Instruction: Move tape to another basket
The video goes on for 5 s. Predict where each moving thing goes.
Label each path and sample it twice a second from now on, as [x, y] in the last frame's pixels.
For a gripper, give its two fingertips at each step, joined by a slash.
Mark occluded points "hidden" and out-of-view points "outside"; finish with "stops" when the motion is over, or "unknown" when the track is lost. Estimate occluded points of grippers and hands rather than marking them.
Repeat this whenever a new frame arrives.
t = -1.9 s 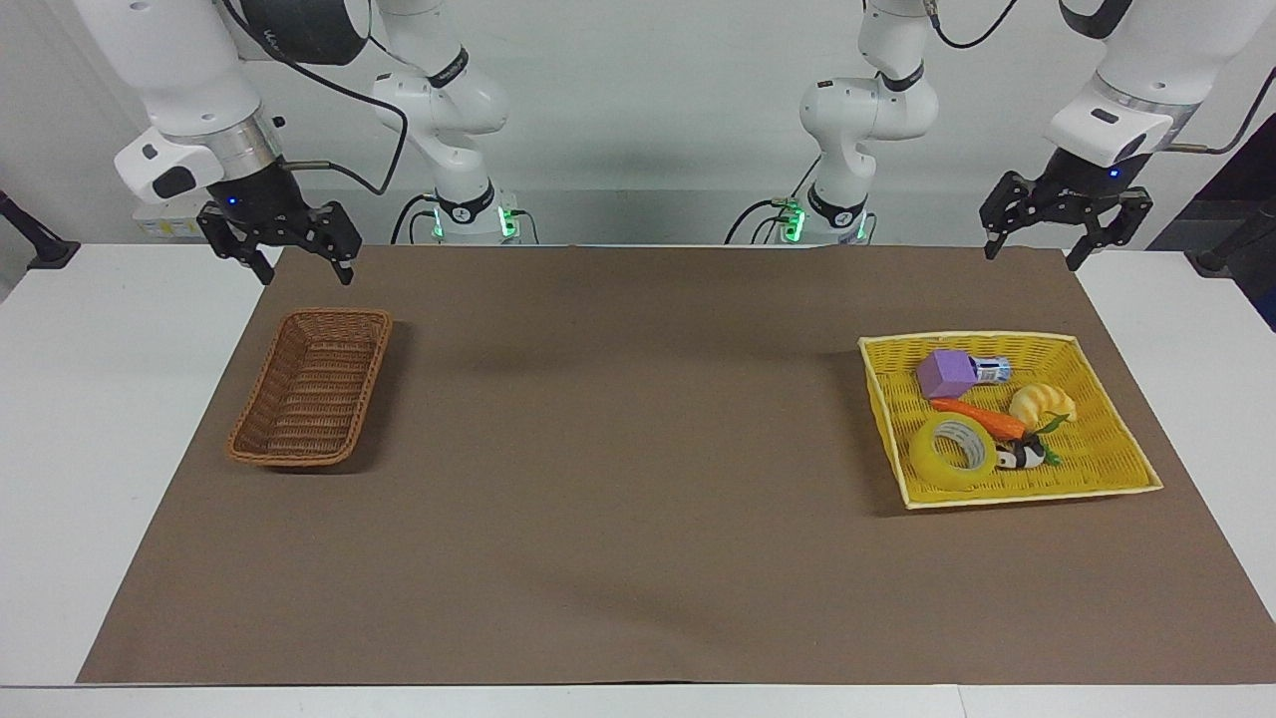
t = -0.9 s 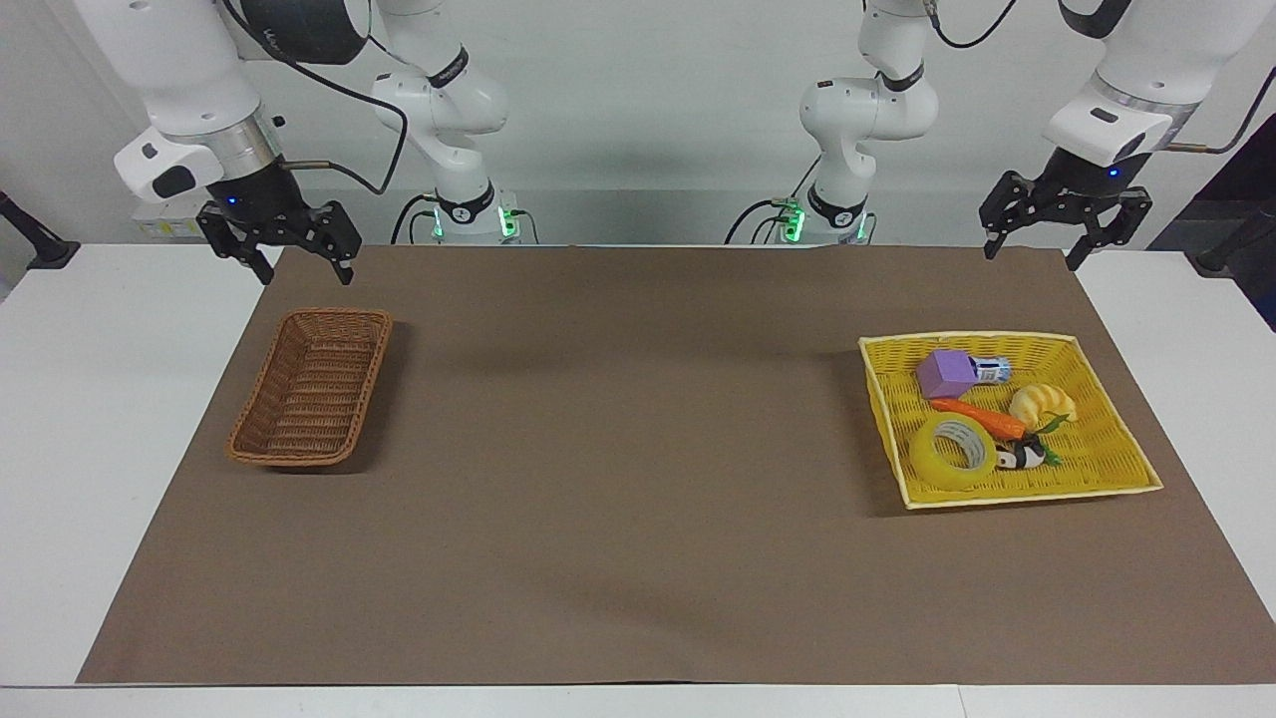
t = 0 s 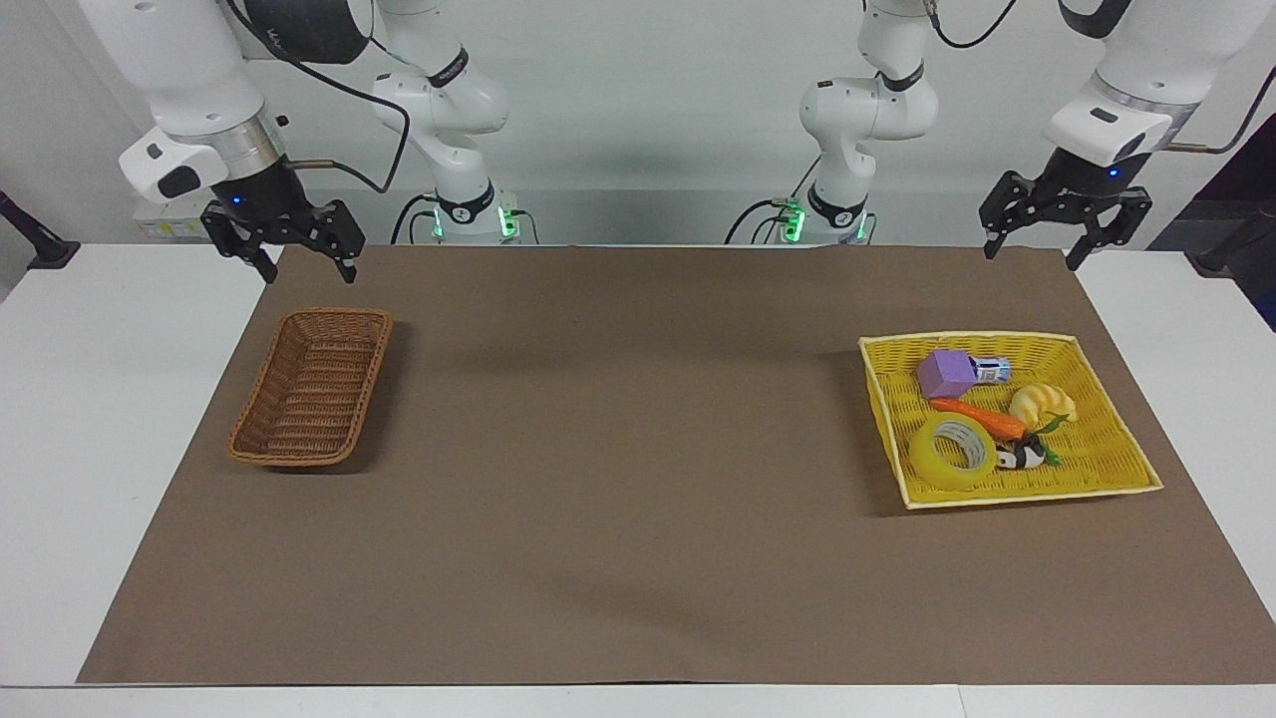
yellow tape roll: [953, 451] [953, 451] [953, 451] [953, 451] [953, 451] [953, 451] [953, 451] [953, 451] [949, 448] [948, 405] [841, 366]
left gripper: [271, 281]/[351, 281] [273, 279]/[353, 279] [279, 273]/[359, 273] [277, 273]/[357, 273] [286, 273]/[364, 273] [299, 278]/[376, 274] [331, 291]/[404, 281] [375, 313]/[445, 302] [431, 345]/[495, 329] [481, 352]/[542, 333] [529, 349]/[592, 327]
right gripper: [989, 257]/[1071, 269] [989, 257]/[1071, 269] [989, 257]/[1071, 269] [983, 257]/[1065, 269] [983, 257]/[1065, 269] [983, 293]/[1063, 305] [973, 358]/[1045, 370] [960, 422]/[1024, 430] [970, 443]/[1000, 448] [979, 406]/[997, 408] [871, 366]/[889, 368]

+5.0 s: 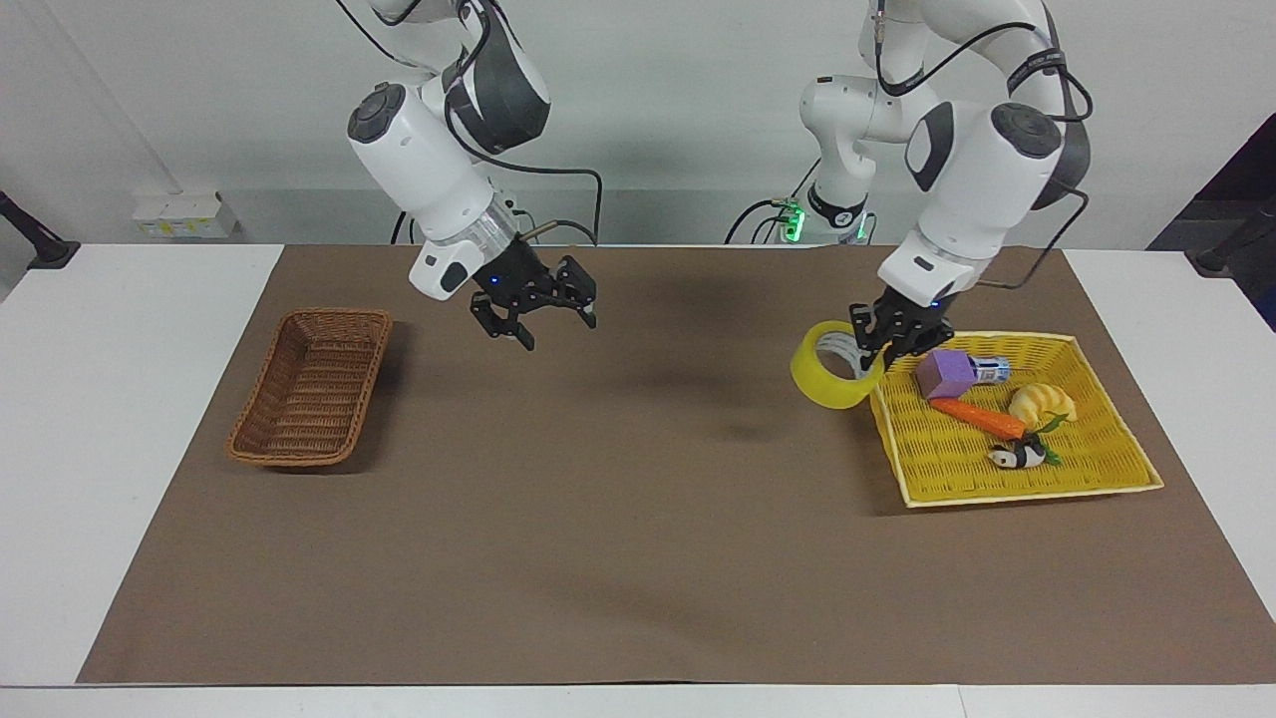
yellow tape roll: [835, 365] [769, 349] [728, 337] [709, 336] [704, 338] [702, 336] [682, 338] [614, 352] [495, 373] [398, 375] [323, 363]
left gripper: [530, 349]/[594, 327] [583, 361]/[643, 331] [627, 362]/[683, 327] [654, 353]/[705, 319] [678, 336]/[709, 318] [693, 326]/[713, 316] [679, 329]/[695, 320] [613, 342]/[628, 336] [500, 363]/[512, 357] [403, 366]/[415, 360] [328, 358]/[341, 352]
right gripper: [865, 365]/[883, 367] [799, 351]/[815, 353] [756, 339]/[772, 341] [737, 337]/[753, 339] [733, 337]/[749, 340] [730, 327]/[769, 335] [778, 326]/[843, 337] [876, 320]/[950, 330] [957, 258]/[1037, 267] [984, 235]/[1067, 245] [985, 233]/[1069, 243]

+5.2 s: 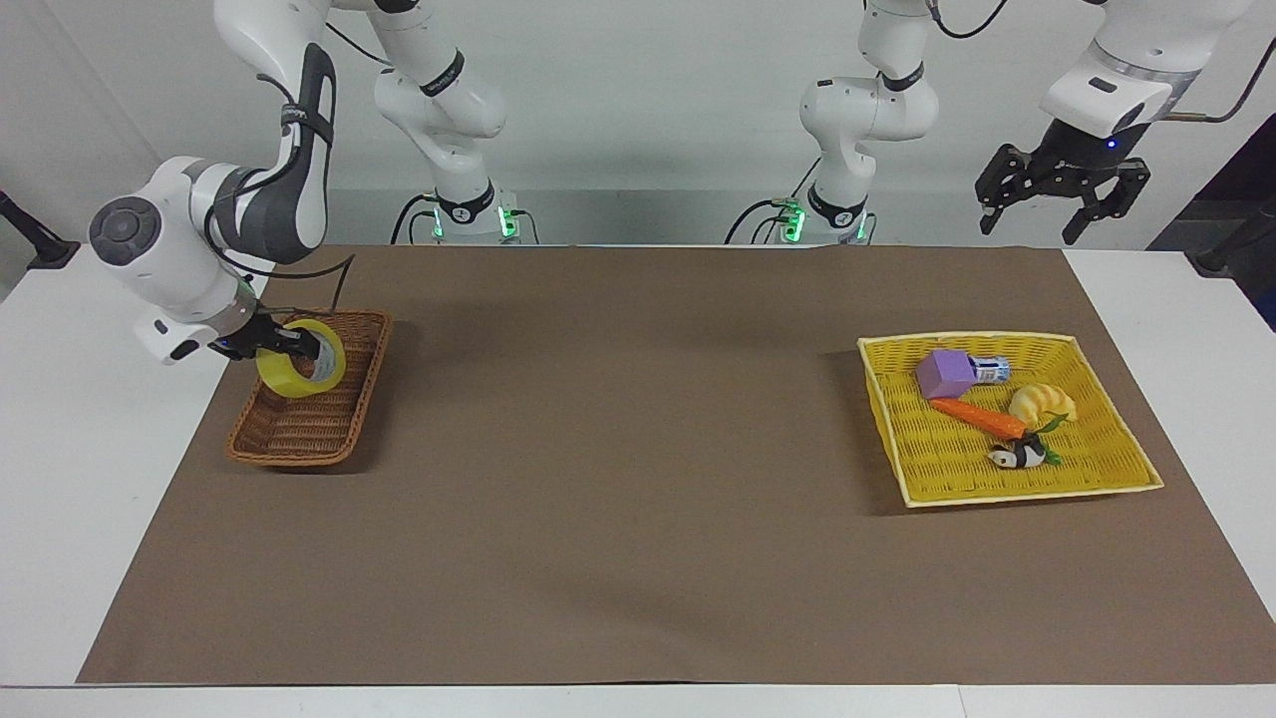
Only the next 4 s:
left gripper: [305, 355]/[319, 349] [308, 363]/[319, 352] [314, 360]/[329, 351] [291, 364]/[323, 360] [252, 372]/[330, 372] [277, 348]/[361, 348] [279, 293]/[363, 293] [278, 284]/[361, 284] [279, 281]/[363, 281]

